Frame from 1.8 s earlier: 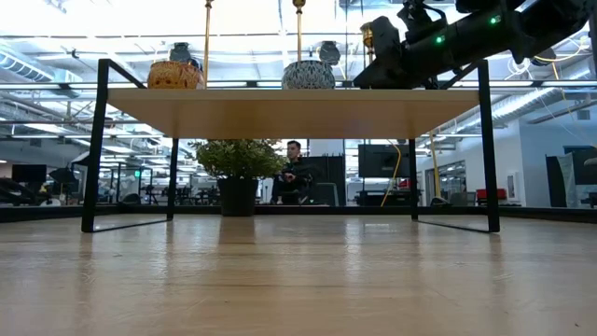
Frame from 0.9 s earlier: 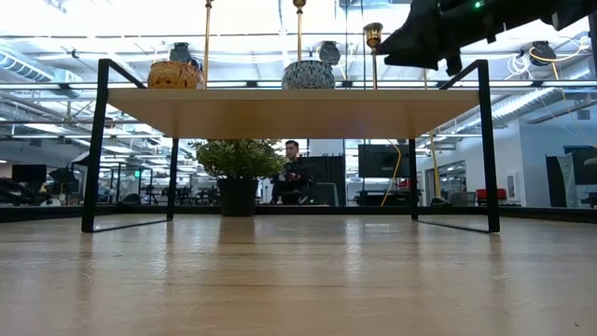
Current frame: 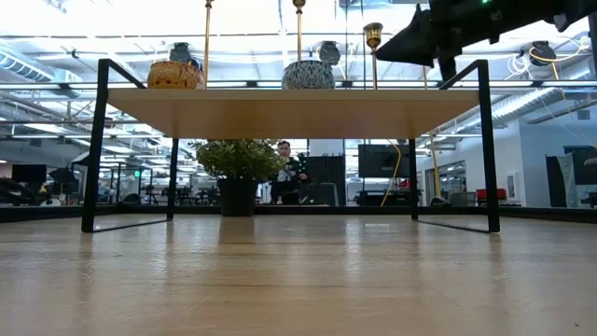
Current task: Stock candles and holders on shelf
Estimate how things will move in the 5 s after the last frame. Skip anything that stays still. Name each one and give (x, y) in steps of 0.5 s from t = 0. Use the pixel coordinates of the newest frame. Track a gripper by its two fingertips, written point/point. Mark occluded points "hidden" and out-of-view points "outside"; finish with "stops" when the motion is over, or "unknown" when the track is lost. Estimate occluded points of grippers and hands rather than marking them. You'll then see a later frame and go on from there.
robot's right gripper: (378, 51)/(378, 51) (373, 65)/(373, 65) (373, 71)/(373, 71) (373, 75)/(373, 75) (373, 75)/(373, 75) (374, 75)/(374, 75) (366, 61)/(366, 61) (377, 15)/(377, 15) outside outside outside

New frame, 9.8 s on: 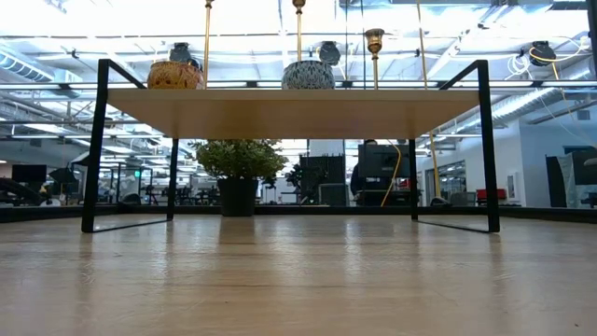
robot's left gripper: outside outside outside outside outside outside (10, 87)/(12, 87) (61, 79)/(98, 67) outside/(60, 116) outside/(79, 170) outside/(77, 189)

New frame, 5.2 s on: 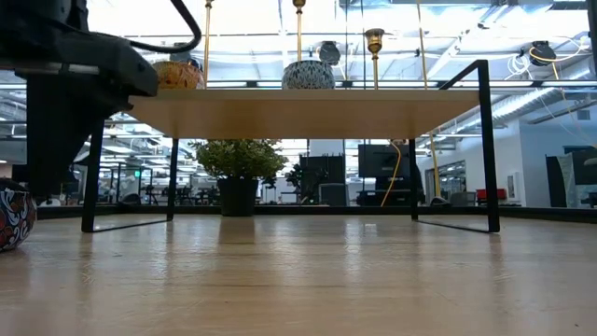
dark red patterned candle tin: (6, 217) (6, 217) (54, 186) (174, 110) (293, 33) hidden hidden hidden hidden hidden hidden
robot's left gripper: outside/(75, 192) outside/(70, 217) outside/(69, 213) outside/(59, 190) (232, 52)/(305, 1) outside outside outside outside outside outside

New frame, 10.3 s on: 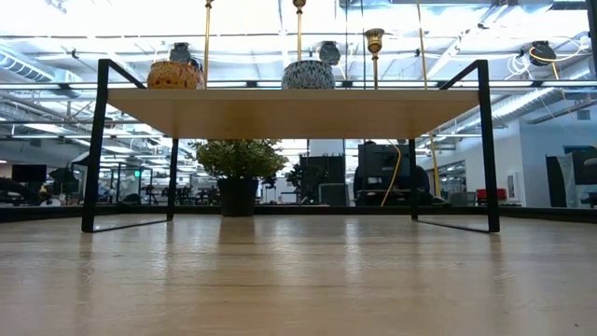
dark red patterned candle tin: hidden (381, 3) (404, 15) (404, 23) (396, 30) (389, 53) (382, 64) stops
robot's right gripper: outside outside/(382, 8) (387, 8)/(416, 28) (386, 10)/(414, 30) (376, 17)/(402, 37) (372, 45)/(397, 64) (365, 58)/(390, 74) (360, 64)/(385, 80) (360, 62)/(385, 80) (361, 52)/(385, 73) (362, 52)/(388, 77)

